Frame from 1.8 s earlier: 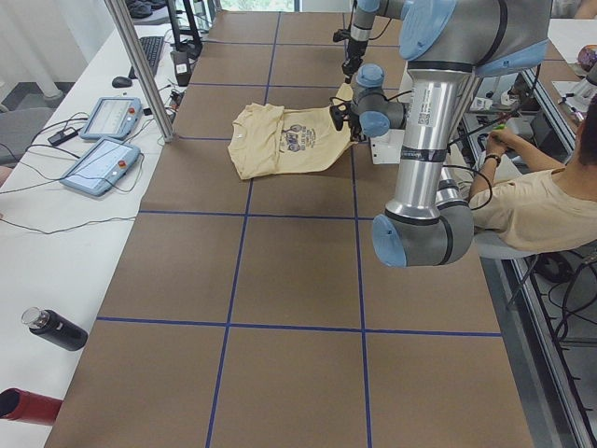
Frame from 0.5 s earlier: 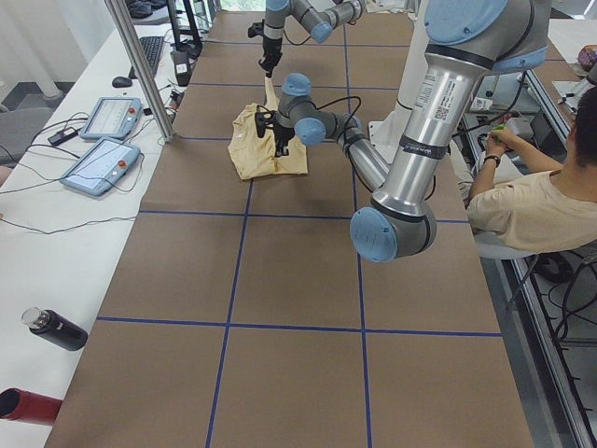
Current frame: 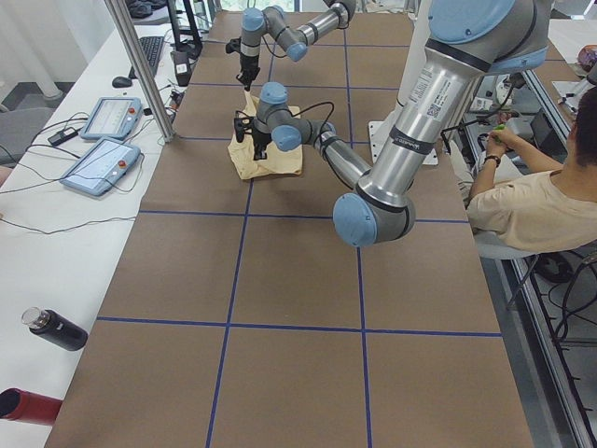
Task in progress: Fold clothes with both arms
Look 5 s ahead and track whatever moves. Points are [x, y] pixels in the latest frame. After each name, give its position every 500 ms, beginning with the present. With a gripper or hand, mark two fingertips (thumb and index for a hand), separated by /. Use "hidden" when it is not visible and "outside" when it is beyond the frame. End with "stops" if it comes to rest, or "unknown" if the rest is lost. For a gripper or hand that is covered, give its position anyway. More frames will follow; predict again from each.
hand on the right: [494, 133]/[490, 133] [494, 133]/[490, 133] [494, 133]/[489, 133] [494, 133]/[489, 133] [500, 122]/[496, 121] outside outside outside outside outside outside
robot's left gripper: [257, 160]/[256, 159] [247, 166]/[247, 166] [241, 171]/[241, 170] [236, 171]/[236, 170] [232, 173]/[231, 168] [229, 165]/[227, 159] stops
robot's right gripper: [248, 91]/[248, 91] [241, 99]/[241, 99] [239, 102]/[239, 102] [238, 103]/[239, 103] [235, 106]/[241, 102] [242, 96]/[252, 92] [274, 96]/[284, 94] [290, 108]/[300, 106] stops

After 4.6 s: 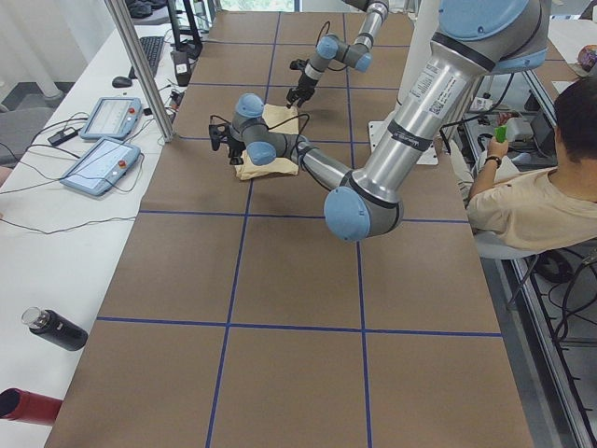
pale yellow T-shirt: [268, 142] [268, 142] [268, 141] [268, 141] [293, 134] [316, 128] stops
hand on the right: outside outside outside [564, 122]/[562, 112] outside outside outside [542, 133]/[538, 122] outside outside outside
robot's left gripper: [232, 164]/[231, 158] [232, 164]/[231, 158] [233, 164]/[231, 158] [233, 164]/[232, 157] [234, 157]/[233, 150] [245, 148]/[244, 141] [276, 150]/[273, 141] [304, 160]/[299, 152] [316, 163]/[310, 155] [318, 165]/[313, 157] [317, 166]/[312, 159]
robot's right gripper: [289, 109]/[298, 108] [289, 109]/[298, 108] [292, 110]/[295, 109] [295, 105]/[295, 105] [333, 98]/[334, 98] [363, 95]/[367, 91] [346, 84]/[357, 78] [321, 81]/[334, 77] [297, 83]/[310, 80] [291, 85]/[304, 81] [290, 86]/[303, 81]

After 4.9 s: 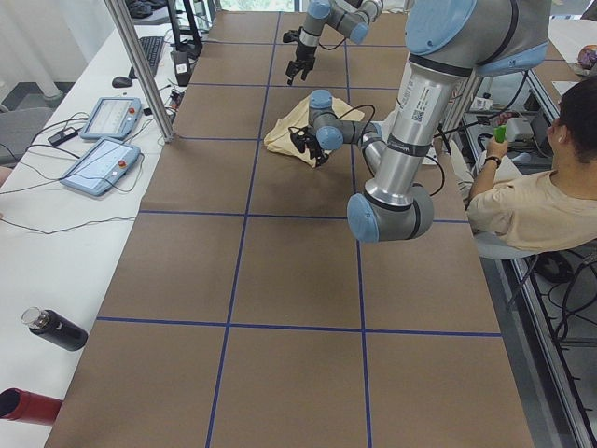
pale yellow T-shirt: [314, 128] [310, 131] [305, 134] [300, 138] [291, 142] [285, 146] stops
robot's left gripper: [318, 166]/[312, 159] [314, 163]/[314, 163] [298, 162]/[298, 162] [259, 162]/[259, 162] [236, 156]/[236, 156] [236, 154]/[234, 148] [242, 153]/[240, 146] stops
robot's right gripper: [290, 86]/[303, 81] [290, 86]/[302, 81] [290, 86]/[302, 81] [290, 87]/[303, 82] [298, 95]/[312, 91] [318, 113]/[333, 110] [322, 122]/[339, 123] [320, 126]/[337, 128] [320, 127]/[337, 129] [323, 130]/[333, 131] [328, 131]/[328, 131]

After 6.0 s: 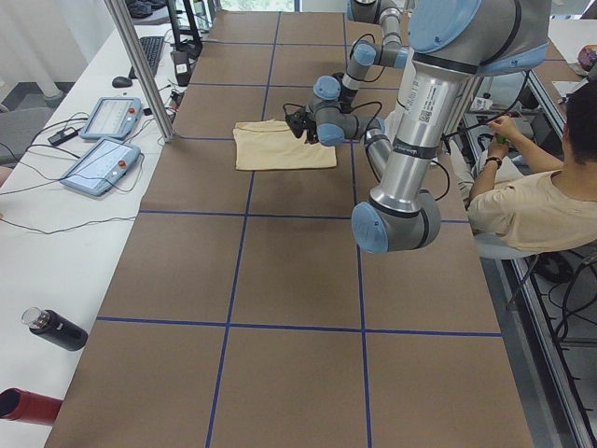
pale yellow T-shirt: [285, 146] [286, 145] [286, 145] [287, 144] [287, 144] [292, 143] [301, 140] [298, 141] [293, 143] [288, 146] [288, 146]
robot's left gripper: [307, 144]/[301, 135] [331, 161]/[324, 153] [338, 165]/[330, 157] [338, 166]/[331, 159] [336, 164]/[333, 161] [341, 149]/[341, 149] [347, 121]/[347, 120] [302, 129]/[301, 129] [275, 150]/[275, 150] [258, 161]/[255, 155] [245, 168]/[236, 147]
robot's right gripper: [332, 125]/[332, 125] [333, 125]/[334, 125] [334, 125]/[334, 125] [334, 125]/[335, 125] [334, 125]/[335, 125] [337, 119]/[338, 119] [345, 94]/[346, 94] [305, 98]/[306, 98] [269, 120]/[270, 120] [252, 120]/[261, 121] [224, 85]/[242, 83]

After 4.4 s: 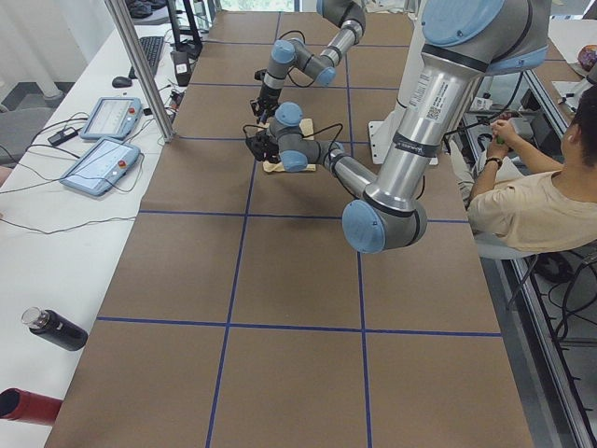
hand on the left: [506, 143]/[496, 136] outside outside outside [504, 149]/[495, 143] [502, 149]/[494, 143] [501, 149]/[493, 143] [501, 149]/[493, 143] [500, 151]/[491, 145] [498, 156]/[488, 150] [495, 162]/[484, 157]
robot's left gripper: [263, 159]/[262, 157] [246, 165]/[237, 147] [238, 196]/[237, 173] [226, 246]/[239, 222] [236, 298]/[255, 272] [246, 320]/[265, 293] [244, 322]/[262, 293] [247, 311]/[264, 281] [255, 314]/[271, 284] stops
robot's right gripper: [259, 124]/[262, 124] [227, 92]/[244, 92] [230, 66]/[241, 57] [250, 36]/[252, 27] [274, 16]/[273, 9] [283, 14]/[282, 8] stops

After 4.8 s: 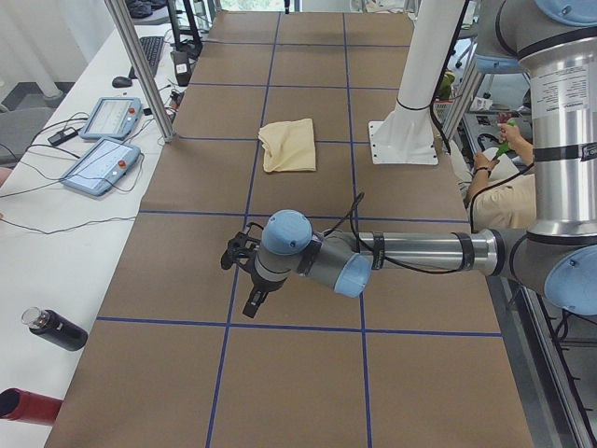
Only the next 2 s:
robot's left gripper: [251, 310]/[268, 281] [251, 306]/[268, 277] [249, 302]/[267, 273] [249, 299]/[266, 270] [248, 295]/[266, 267]

